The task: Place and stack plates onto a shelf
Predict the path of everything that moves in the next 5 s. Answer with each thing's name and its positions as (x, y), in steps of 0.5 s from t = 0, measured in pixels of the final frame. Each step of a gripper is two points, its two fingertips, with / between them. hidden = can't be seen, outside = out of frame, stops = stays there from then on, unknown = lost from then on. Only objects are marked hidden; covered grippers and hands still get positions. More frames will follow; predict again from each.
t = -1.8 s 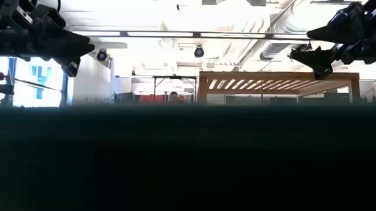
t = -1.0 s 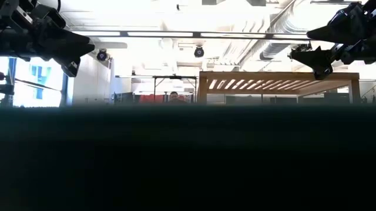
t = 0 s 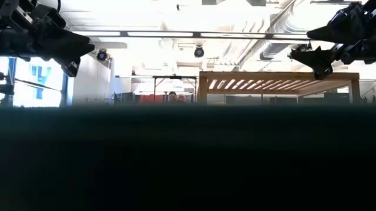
robot's left gripper: (94, 47)/(90, 42) (94, 47)/(90, 42) (97, 43)/(94, 35) (98, 39)/(96, 31) (101, 39)/(99, 31) (99, 25)/(97, 17) (101, 1)/outside outside outside outside outside
robot's right gripper: (308, 36)/(293, 55) (308, 36)/(293, 55) (308, 36)/(293, 55) (307, 36)/(293, 56) (304, 28)/(291, 49) (299, 27)/(289, 48) outside/(297, 12) outside outside (275, 7)/(280, 33) (264, 61)/(285, 80)

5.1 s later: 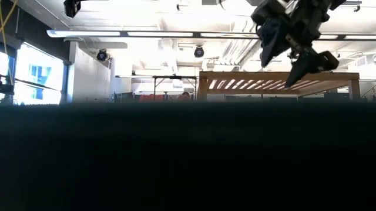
blue plate: hidden hidden hidden hidden hidden hidden (236, 97) (225, 54) (238, 31) (267, 22) (289, 38)
robot's left gripper: outside outside outside outside outside outside outside outside outside (115, 3)/outside (117, 5)/outside
robot's right gripper: (264, 69)/(286, 87) (255, 102)/(280, 117) (256, 130)/(282, 141) (254, 134)/(277, 143) (265, 138)/(272, 140) (264, 127)/(264, 127) (261, 91)/(261, 91) (253, 49)/(253, 49) (267, 28)/(267, 28) (294, 19)/(294, 19) (321, 37)/(321, 37)

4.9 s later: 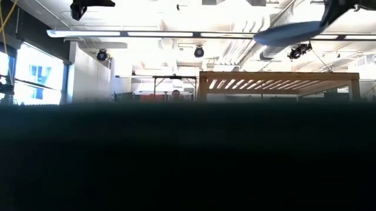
blue plate: (290, 34) (288, 55) (290, 63) (291, 68) stops
robot's left gripper: (117, 5)/outside (117, 5)/outside (117, 5)/outside (120, 10)/(121, 4) (121, 10)/(122, 5) (121, 10)/(122, 5) (120, 10)/(121, 5) (113, 16)/(113, 10) (102, 47)/(103, 42) (107, 73)/(110, 71) (107, 91)/(110, 91)
robot's right gripper: (319, 31)/(319, 31) (319, 54)/(319, 54) (319, 68)/(319, 68) (321, 72)/(321, 72) (322, 73)/(322, 73) (320, 72)/(325, 74) (317, 62)/(326, 65) (310, 41)/(318, 46) (287, 10)/(291, 18) outside outside

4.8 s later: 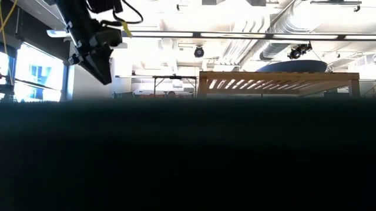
red plate: hidden hidden hidden hidden hidden hidden hidden (104, 77) (121, 47) (128, 40) (134, 40)
robot's left gripper: (108, 84)/(111, 83) (104, 102)/(107, 102) (99, 114)/(105, 114) (96, 128)/(102, 129) (94, 131)/(99, 133) (97, 130)/(97, 130) (95, 110)/(95, 110) (103, 64)/(103, 64) (105, 33)/(105, 33) (96, 35)/(96, 35) (97, 36)/(97, 36)
robot's right gripper: outside outside outside outside outside outside outside outside outside outside (187, 19)/(192, 30)

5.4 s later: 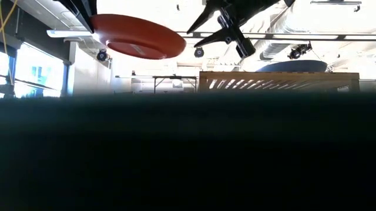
red plate: (137, 36) (152, 26) (156, 25) (157, 27) (164, 26) (195, 17) (240, 12) (281, 26) (293, 37) (294, 44) (289, 52)
robot's left gripper: (98, 33)/(98, 33) (111, 27)/(111, 27) (115, 25)/(115, 25) (118, 25)/(113, 26) (121, 24)/(112, 26) outside (138, 3)/(135, 4) (143, 16)/(143, 18) (143, 24)/(144, 25) (142, 29)/(143, 30) (142, 31)/(142, 32)
robot's right gripper: (188, 34)/(194, 44) (189, 36)/(195, 46) (192, 41)/(193, 42) (193, 44)/(194, 44) (199, 44)/(199, 44) (223, 29)/(223, 29) (275, 25)/(275, 25) (314, 30)/(314, 30) (319, 39)/(319, 39) (319, 44)/(319, 44) (313, 51)/(313, 51)

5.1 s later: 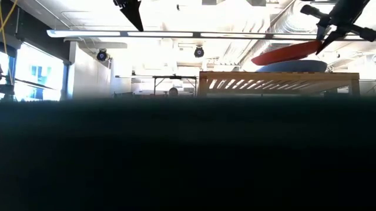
red plate: (287, 53) (291, 55) (287, 59) (288, 59) (290, 59) (293, 59) (292, 59) (292, 60) (290, 63) stops
robot's left gripper: (142, 31)/(143, 32) (142, 31)/(143, 31) (142, 31)/(143, 31) (142, 31)/(143, 31) (142, 31)/(143, 31) (142, 31)/(143, 31) (142, 31)/(143, 31) (142, 31)/(143, 31) (143, 30)/(143, 31) (147, 29)/(146, 27) (140, 23)/(139, 19)
robot's right gripper: (313, 54)/(313, 54) (317, 56)/(317, 56) (314, 58)/(314, 58) (315, 59)/(315, 59) (316, 59)/(316, 59) (312, 58)/(319, 61) (313, 54)/(322, 58) (314, 53)/(323, 57) (307, 48)/(315, 52) (275, 10)/(279, 18) outside

